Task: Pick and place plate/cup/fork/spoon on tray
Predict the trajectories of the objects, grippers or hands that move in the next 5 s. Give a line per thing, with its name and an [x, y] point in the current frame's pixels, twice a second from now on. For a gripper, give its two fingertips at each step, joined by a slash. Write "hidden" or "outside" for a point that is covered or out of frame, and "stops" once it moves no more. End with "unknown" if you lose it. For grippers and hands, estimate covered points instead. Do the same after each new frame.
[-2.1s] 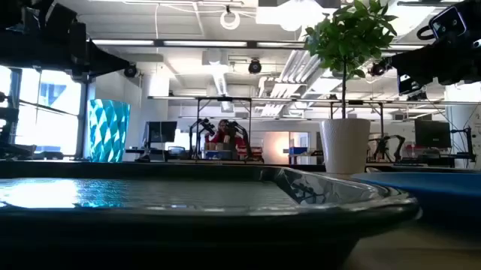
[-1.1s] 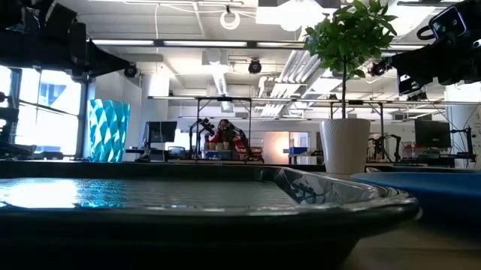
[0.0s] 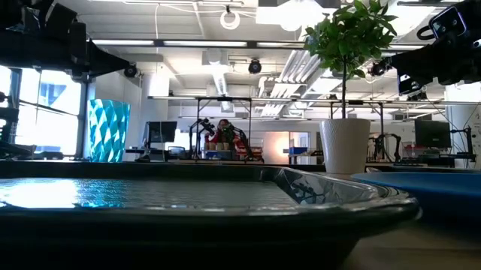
robot's left gripper: [129, 64]/[129, 64] [129, 65]/[129, 65] [129, 65]/[129, 65] [129, 65]/[129, 65] [128, 62]/[128, 62] [130, 57]/[130, 57] [133, 73]/[133, 72] [146, 63]/[147, 59] [156, 56]/[156, 49] [159, 84]/[159, 77] [163, 86]/[163, 79]
robot's right gripper: [390, 63]/[390, 63] [390, 63]/[390, 63] [390, 63]/[390, 63] [385, 65]/[385, 65] [386, 64]/[386, 64] [375, 61]/[375, 61] [367, 78]/[367, 78] [350, 53]/[350, 53] [327, 61]/[327, 61] [331, 102]/[331, 102] [340, 113]/[340, 113]

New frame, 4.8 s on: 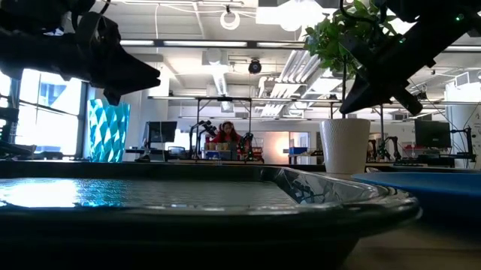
blue plate: [436, 197] [436, 197] [436, 197] [436, 197] [436, 197] [436, 197] [427, 199] [422, 188] [381, 144] [315, 113] [234, 124]
robot's left gripper: [161, 82]/[161, 76] [172, 83]/[172, 78] [220, 85]/[222, 80] [211, 79]/[212, 74] [199, 82]/[200, 79] [198, 85]/[199, 83] [197, 88]/[198, 86] [197, 88]/[198, 86] [198, 88]/[198, 85] [197, 86]/[198, 83] [197, 82]/[198, 79]
robot's right gripper: [340, 113]/[340, 113] [341, 114]/[341, 114] [334, 106]/[335, 107] [410, 153]/[419, 157] outside outside outside outside [407, 74]/[407, 74] [342, 71]/[342, 71] [296, 102]/[296, 102]

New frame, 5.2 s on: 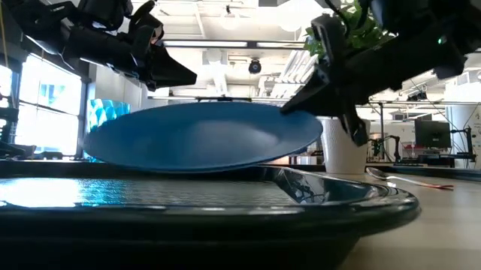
blue plate: [203, 137] [171, 148] [139, 159] [112, 168] [106, 173] [100, 179] stops
robot's left gripper: [197, 82]/[198, 79] [196, 84]/[197, 80] [194, 86]/[194, 83] [175, 68]/[176, 64] [168, 81]/[169, 78] [164, 87]/[166, 85] [162, 92]/[163, 90] [150, 107]/[152, 106] [155, 95]/[156, 92] [144, 93]/[144, 88] [103, 115]/[104, 112]
robot's right gripper: [280, 114]/[280, 114] [232, 147]/[232, 147] [211, 135]/[211, 135] [193, 150]/[193, 150] [178, 143]/[186, 149] [197, 130]/[210, 139] [319, 138]/[330, 134] [346, 166]/[358, 162] [244, 103]/[252, 108] [220, 82]/[226, 86] [175, 56]/[182, 56]

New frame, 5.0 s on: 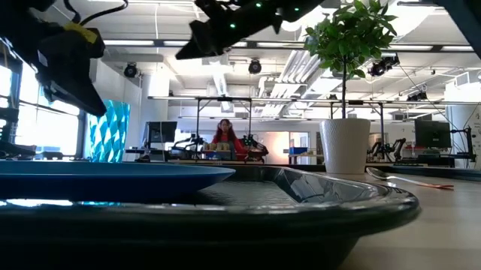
translucent turquoise cup: [108, 130] [108, 130] [108, 130] [108, 130] [108, 130] [108, 130] [108, 130] [108, 130] [111, 130] [116, 130] [138, 125]
robot's left gripper: [103, 115]/[104, 112] [83, 139]/[85, 136] [86, 132]/[88, 130] [104, 79]/[107, 78] [108, 72]/[115, 72] [105, 79]/[112, 79] [112, 71]/[121, 73] [105, 78]/[116, 80] [99, 99]/[108, 103] [103, 112]/[108, 113] [126, 113]/[126, 113]
robot's right gripper: [175, 56]/[182, 56] [144, 60]/[152, 61] [141, 73]/[149, 75] [147, 77]/[156, 83] [145, 82]/[150, 91] [163, 40]/[166, 49] [178, 92]/[183, 99] [202, 106]/[207, 114] [218, 119]/[222, 128] [223, 127]/[227, 135] [225, 129]/[228, 136]

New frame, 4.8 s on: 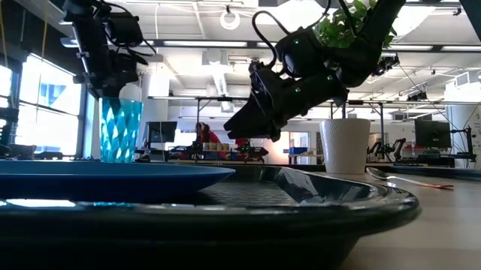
translucent turquoise cup: [119, 130] [167, 116] [220, 97] [269, 90] [306, 105] [323, 123] [326, 124] [333, 124] [384, 144] [407, 150] [419, 151]
robot's left gripper: [113, 117]/[114, 117] [158, 98]/[158, 98] [217, 62]/[217, 61] [256, 79]/[256, 79] [294, 90]/[295, 90] [304, 105]/[305, 105] [311, 87]/[311, 86] [323, 77]/[324, 76] [286, 66]/[291, 62] [234, 58]/[237, 54] [207, 29]/[208, 26]
robot's right gripper: [224, 129]/[228, 137] [240, 118]/[245, 124] [308, 49]/[310, 58] [317, 4]/[316, 18] [364, 57]/[371, 65] [364, 71]/[371, 76] [365, 72]/[372, 78] [361, 69]/[368, 75] [354, 75]/[362, 79] [351, 82]/[353, 84] outside

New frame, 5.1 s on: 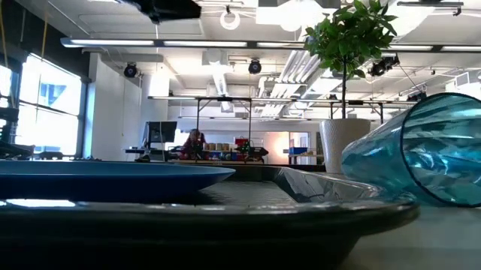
translucent turquoise cup: [421, 151] [430, 150] [434, 154] [428, 152] [390, 112] [340, 61] [298, 43] [269, 85] [253, 107] [248, 112] [247, 114]
robot's left gripper: [202, 15]/[202, 11] [193, 27]/[193, 25] [194, 18]/[195, 17] [175, 11]/[176, 9] [154, 19]/[155, 16] [147, 26]/[149, 24] [134, 20]/[136, 17] [131, 24]/[133, 22] [129, 30]/[131, 28] stops
robot's right gripper: outside outside outside [449, 123]/[443, 109] [411, 88]/[411, 87] [376, 37]/[376, 37] [319, 21]/[319, 21] [292, 71]/[292, 71] [273, 89]/[274, 89] [263, 86]/[268, 93] [257, 45]/[262, 51]

